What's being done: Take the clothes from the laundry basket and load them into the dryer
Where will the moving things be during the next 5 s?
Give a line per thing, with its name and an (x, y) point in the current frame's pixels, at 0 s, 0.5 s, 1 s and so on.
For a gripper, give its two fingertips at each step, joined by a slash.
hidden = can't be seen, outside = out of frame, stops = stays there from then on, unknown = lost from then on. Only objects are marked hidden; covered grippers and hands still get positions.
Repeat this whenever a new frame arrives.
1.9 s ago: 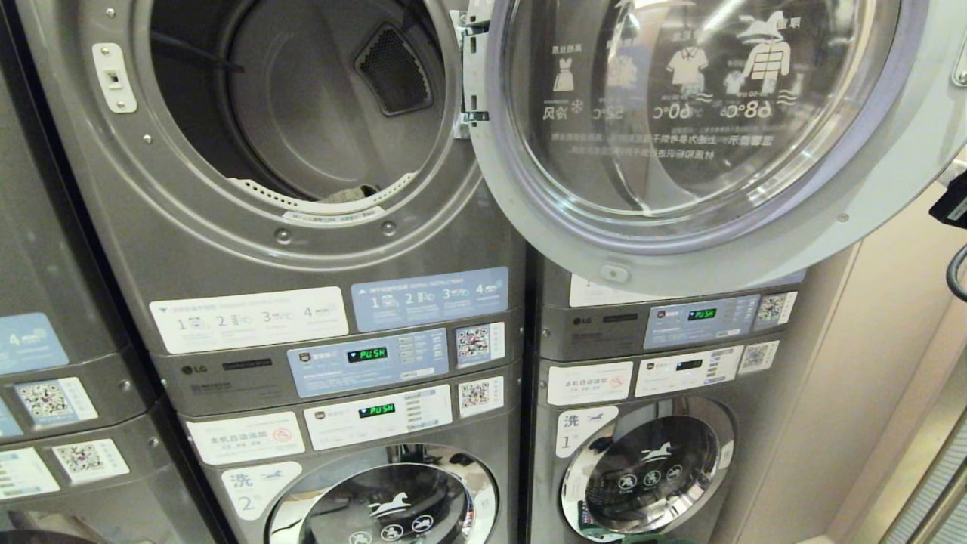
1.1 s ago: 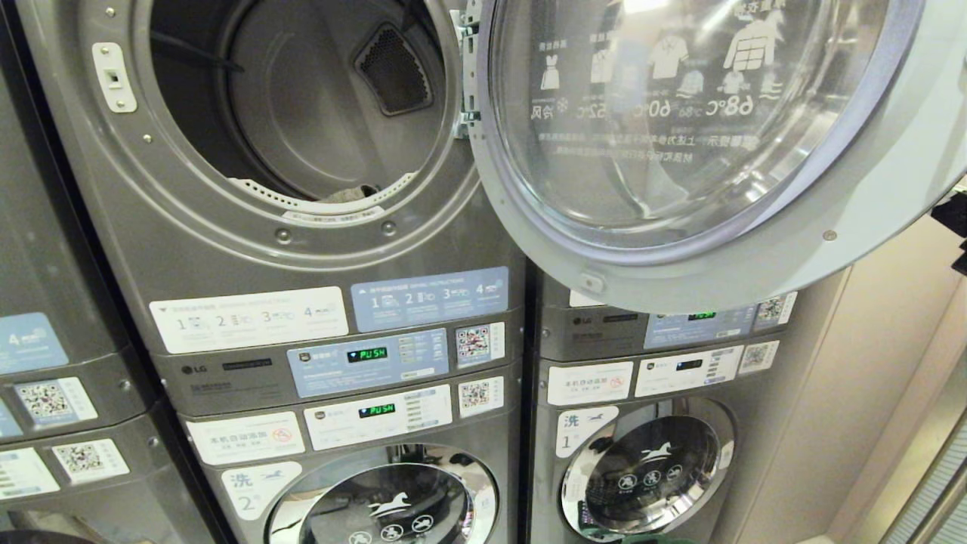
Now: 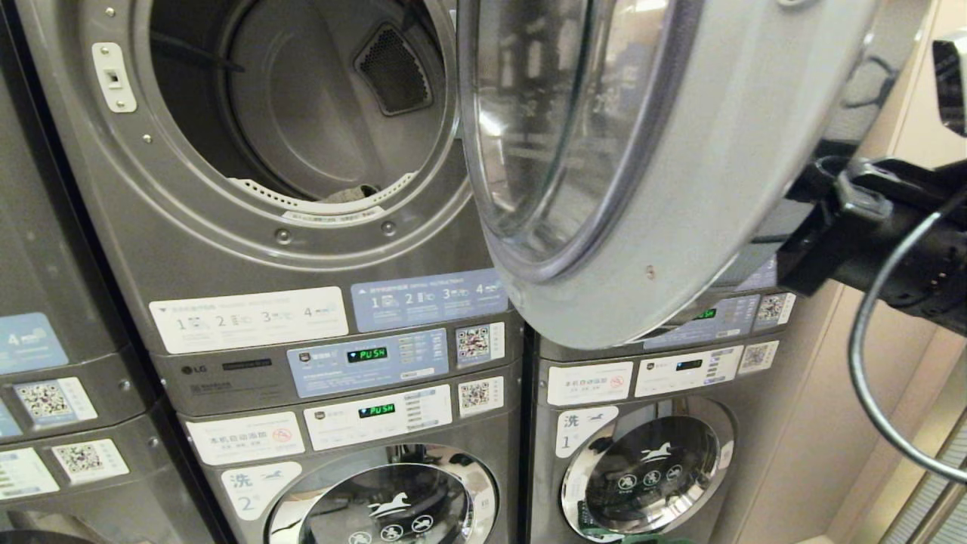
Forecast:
round dryer door: (662, 88) (510, 82) (357, 77) (237, 73) (248, 76) (251, 76) (251, 76) (251, 76) (309, 76) (416, 78) (455, 79)
right gripper: (707, 202)/(703, 216) (694, 195)/(689, 209) (681, 187)/(676, 201) (710, 184)/(704, 198) outside outside outside outside outside outside outside

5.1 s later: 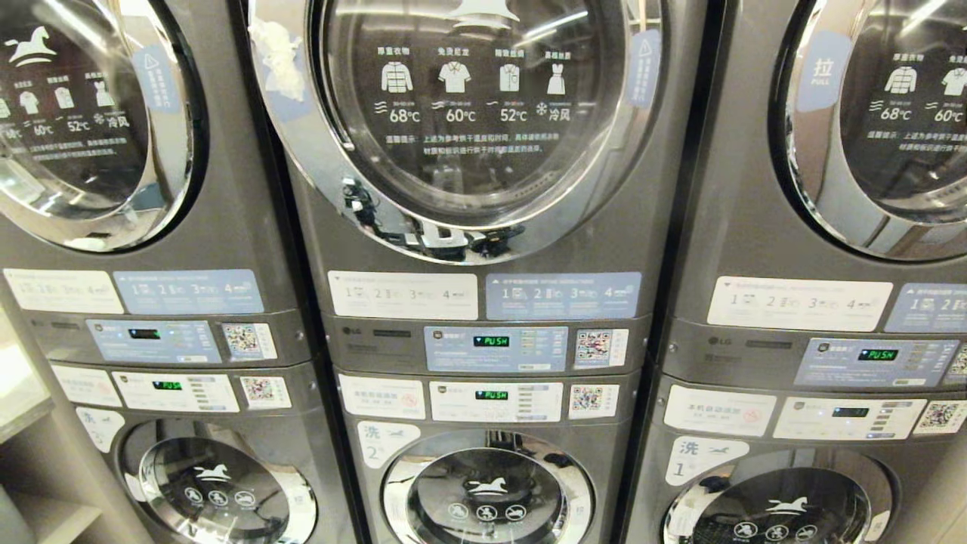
round dryer door: (456, 79) (530, 79) (575, 76) (611, 73) (621, 66) stops
left gripper: outside outside outside outside outside outside (118, 54)/(124, 82) (261, 27)/(267, 45) (406, 0)/(412, 10) (413, 8)/(419, 20) (423, 30)/(428, 45)

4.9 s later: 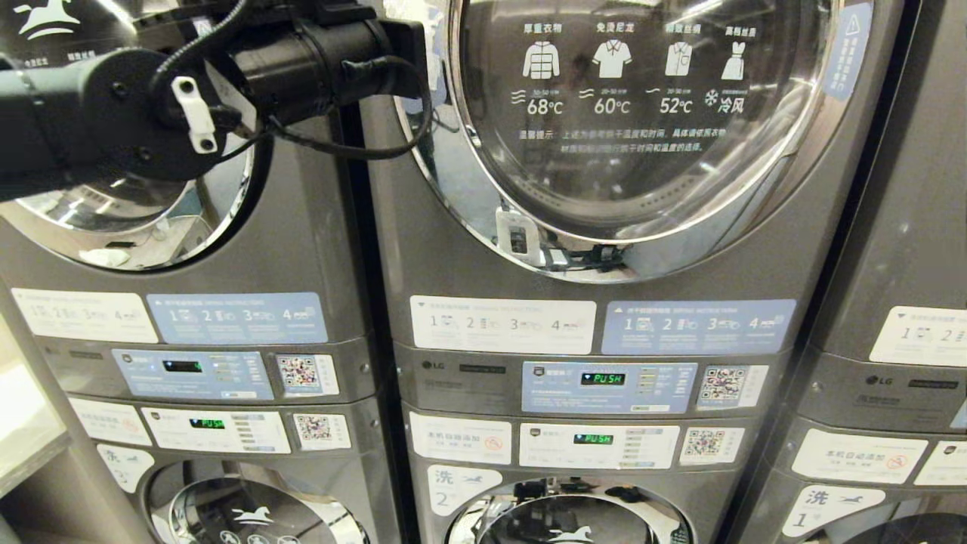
left gripper: (423, 27)/(428, 42) (426, 47)/(432, 59) (426, 57)/(432, 70) (426, 67)/(432, 79) (429, 74)/(435, 86) (425, 74)/(431, 86) (387, 64)/(394, 74) (310, 107)/(317, 120) (249, 396)/(254, 408) outside outside

